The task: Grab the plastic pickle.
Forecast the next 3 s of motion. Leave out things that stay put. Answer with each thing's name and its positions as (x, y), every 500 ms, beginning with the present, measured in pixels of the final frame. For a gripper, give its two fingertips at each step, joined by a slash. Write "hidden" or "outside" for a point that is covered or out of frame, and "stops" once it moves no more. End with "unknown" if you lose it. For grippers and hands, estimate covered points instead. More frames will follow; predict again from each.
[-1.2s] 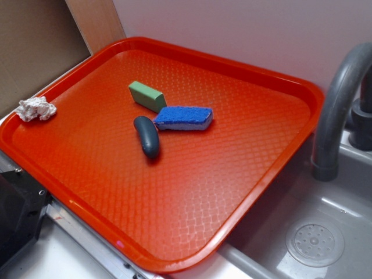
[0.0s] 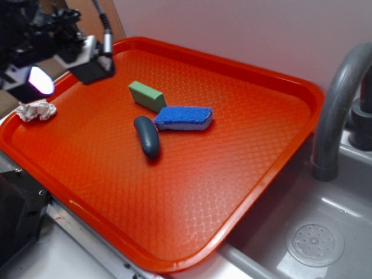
dark green plastic pickle: (148, 137) (148, 137) (148, 137) (146, 137) (141, 136) (119, 112) (83, 40)
robot's right gripper: (55, 92)/(103, 78) (118, 115)/(166, 104) (132, 134)/(177, 123) (137, 141)/(180, 133) (142, 144)/(171, 140) (128, 127)/(155, 126) (90, 48)/(118, 47)

